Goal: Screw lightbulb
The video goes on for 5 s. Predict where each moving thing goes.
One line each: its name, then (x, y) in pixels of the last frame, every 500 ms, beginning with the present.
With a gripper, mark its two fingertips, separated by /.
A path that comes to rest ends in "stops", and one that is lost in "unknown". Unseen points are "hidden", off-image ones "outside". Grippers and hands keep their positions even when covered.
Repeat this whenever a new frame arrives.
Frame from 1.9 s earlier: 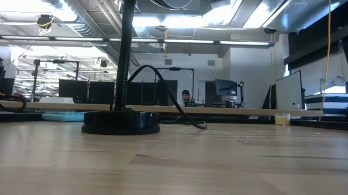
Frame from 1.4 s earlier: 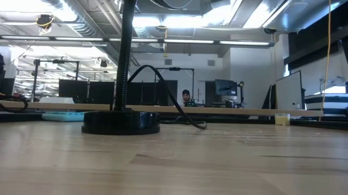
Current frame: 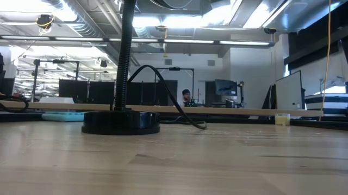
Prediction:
black gooseneck desk lamp: (122, 81) (122, 81) (118, 78) (115, 77) (112, 83) (114, 85) (117, 85) (120, 86) stops
robot's left gripper: outside outside outside outside outside outside outside outside outside outside (68, 2)/outside

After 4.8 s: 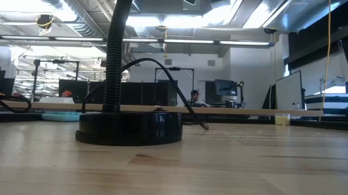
black gooseneck desk lamp: (121, 85) (124, 85) (127, 84) (126, 83) (120, 81) (108, 81) (108, 81) (108, 81) (117, 82) (122, 82) (123, 82)
robot's left gripper: outside (74, 66)/(73, 42) (85, 133)/(96, 127) (99, 116)/(86, 126) (89, 107)/(83, 117) (72, 50)/(67, 35) (103, 56)/(114, 44) (118, 49)/(128, 42) (132, 40)/(133, 39) (141, 41)/(140, 39) (115, 31)/(106, 19)

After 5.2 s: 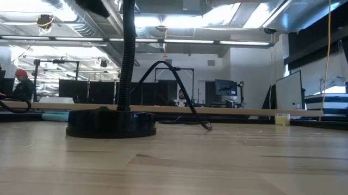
robot's left gripper: (108, 18)/(97, 4) (111, 18)/(106, 4) (105, 26)/(99, 13) (101, 29)/(95, 4) (106, 26)/(98, 1) (107, 15)/outside outside outside outside outside outside

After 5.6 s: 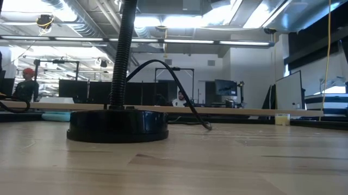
black gooseneck desk lamp: (120, 84) (119, 84) (118, 84) (115, 84) (115, 85) (118, 85) (116, 85) (113, 86) (110, 86) stops

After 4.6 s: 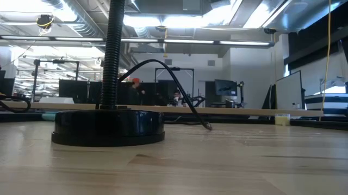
black gooseneck desk lamp: (110, 86) (108, 86) (118, 86) (127, 86) stops

